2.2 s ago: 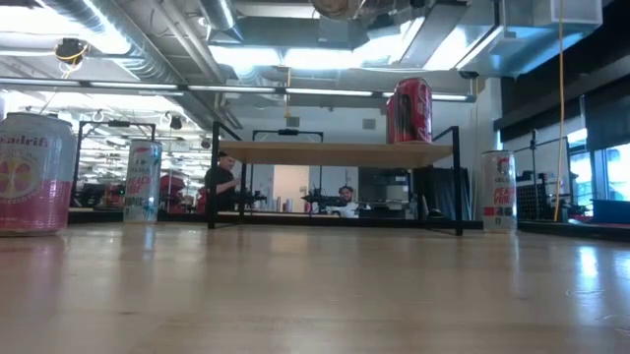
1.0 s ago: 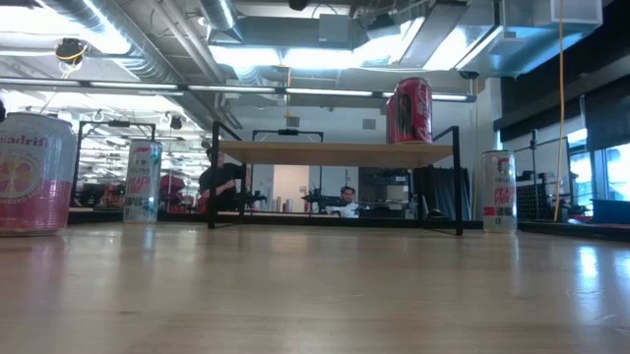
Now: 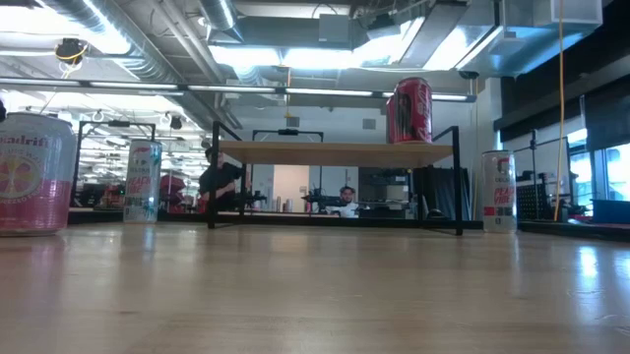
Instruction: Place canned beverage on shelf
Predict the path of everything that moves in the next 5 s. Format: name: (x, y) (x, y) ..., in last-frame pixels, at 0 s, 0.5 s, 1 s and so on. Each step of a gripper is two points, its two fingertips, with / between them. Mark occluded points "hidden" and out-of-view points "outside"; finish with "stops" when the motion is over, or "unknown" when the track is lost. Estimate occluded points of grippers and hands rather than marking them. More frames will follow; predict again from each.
pink and white Spindrift can: hidden hidden hidden hidden hidden hidden hidden (354, 1) (354, 46) (366, 102) (366, 118)
robot's left gripper: outside outside outside outside outside outside outside outside (359, 65)/(370, 52) (369, 114)/(383, 105) (369, 132)/(382, 124)
robot's right gripper: outside outside outside outside outside outside outside outside outside outside/(431, 7) outside/(435, 13)

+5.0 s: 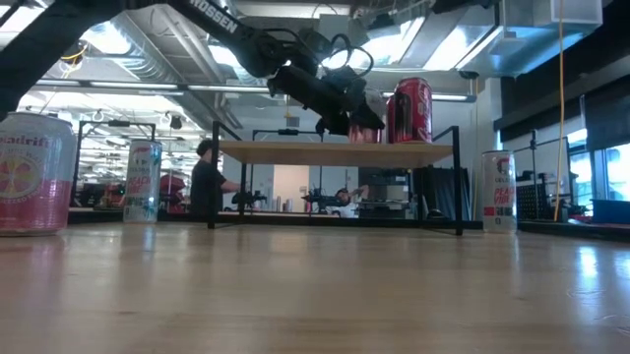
pink and white Spindrift can: (29, 174) (29, 174) (29, 174) (29, 174) (29, 174) (28, 174) (27, 174) (26, 174) (26, 199) (69, 205) (96, 206)
robot's left gripper: (369, 132)/(382, 124) (367, 134)/(383, 125) (368, 108)/(383, 96) (343, 17)/outside outside outside (53, 76)/(51, 56) (33, 130)/(14, 120) (44, 140)/(24, 127) (39, 130)/(102, 95) (59, 249)/(140, 232)
robot's right gripper: outside/(435, 13) outside/(435, 13) outside/(434, 12) outside/(433, 8) outside outside outside outside outside/(471, 0) stops

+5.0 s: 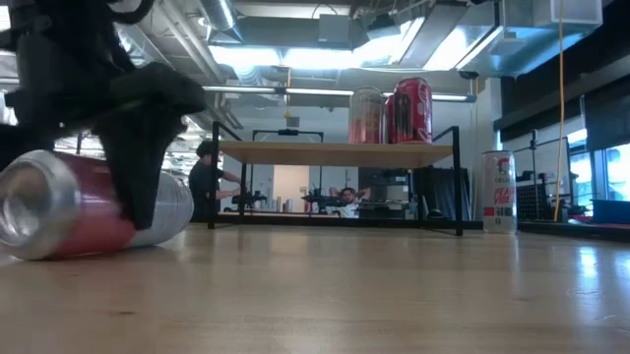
pink and white Spindrift can: (96, 206) (160, 115) hidden hidden hidden hidden hidden (408, 5) (382, 107) (365, 169) (364, 176)
robot's left gripper: (59, 249)/(140, 232) (151, 166)/(194, 133) outside outside outside outside outside outside outside outside outside
robot's right gripper: outside/(475, 2) outside outside outside outside outside outside outside (331, 110)/(344, 131) (314, 167)/(331, 180) (311, 170)/(331, 184)

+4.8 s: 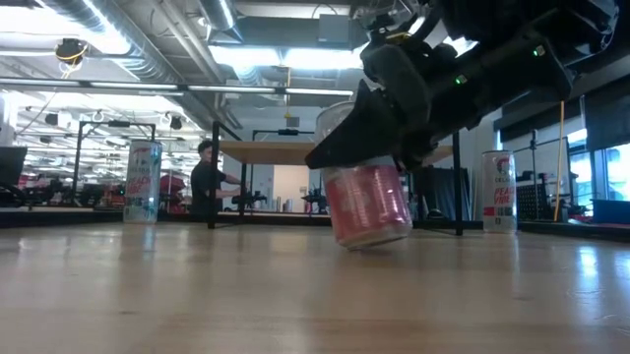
pink and white Spindrift can: (362, 175) (366, 178) (367, 178) (367, 178) (371, 177) (375, 176) (378, 175) (382, 174) (388, 173) (394, 172) (395, 172)
robot's left gripper: outside outside outside (287, 140)/(323, 117) (296, 187)/(333, 165) (256, 183)/(283, 156) (301, 176)/(335, 151) (289, 162)/(311, 128) (318, 157)/(352, 126) (308, 155)/(335, 106) (367, 70)/outside
robot's right gripper: (310, 166)/(327, 179) (313, 158)/(330, 176) (381, 52)/(378, 92) (468, 128)/(450, 159) (408, 181)/(413, 196) (447, 187)/(432, 206) (406, 165)/(404, 186) (430, 175)/(420, 200) (414, 158)/(405, 182) (418, 184)/(413, 196) (478, 121)/(462, 155)

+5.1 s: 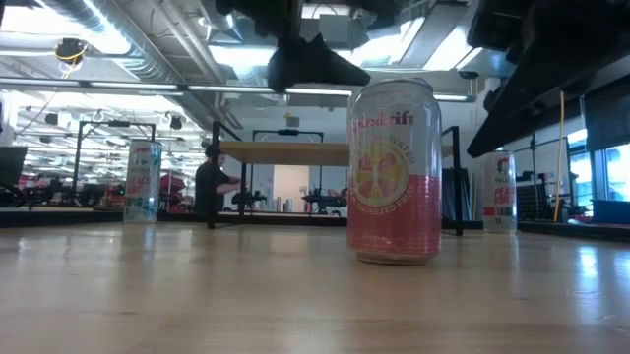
pink and white Spindrift can: (395, 172) (397, 172) (400, 170) (383, 59) (355, 39) (373, 85) (373, 99) (373, 108) stops
robot's left gripper: (371, 78)/(397, 13) (395, 127)/(426, 76) (393, 147)/(425, 110) (369, 44)/outside (347, 29)/outside (363, 69)/(385, 52) (362, 97)/(385, 85) (364, 99)/(388, 85) (361, 88)/(389, 69) (351, 41)/(374, 16) (334, 66)/(348, 45)
robot's right gripper: (488, 117)/(469, 155) (501, 116)/(480, 155) (505, 122)/(483, 159) (494, 111)/(476, 149) (443, 27)/(443, 73) (456, 14)/(454, 49) (469, 44)/(466, 70) (470, 47)/(468, 73) (470, 47)/(468, 73) (505, 24)/(499, 60) (600, 32)/(611, 78)

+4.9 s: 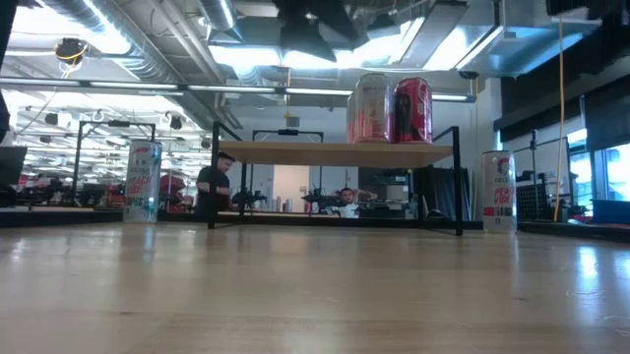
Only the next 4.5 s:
slim white Celsius can: hidden hidden hidden hidden hidden (620, 157) (533, 111) (415, 114) (378, 152) (382, 169)
robot's left gripper: (338, 61)/(355, 39) (321, 75)/(328, 58) (316, 78)/(321, 63) (316, 78)/(321, 63) (316, 78)/(321, 63) (314, 76)/(326, 46) (291, 12)/outside outside (228, 32)/outside (230, 29)/outside
robot's right gripper: (592, 21)/(593, 72) (604, 62)/outside outside outside outside outside (573, 62)/(537, 86) (434, 90)/(414, 100) (390, 133)/(379, 137) (394, 151)/(382, 155)

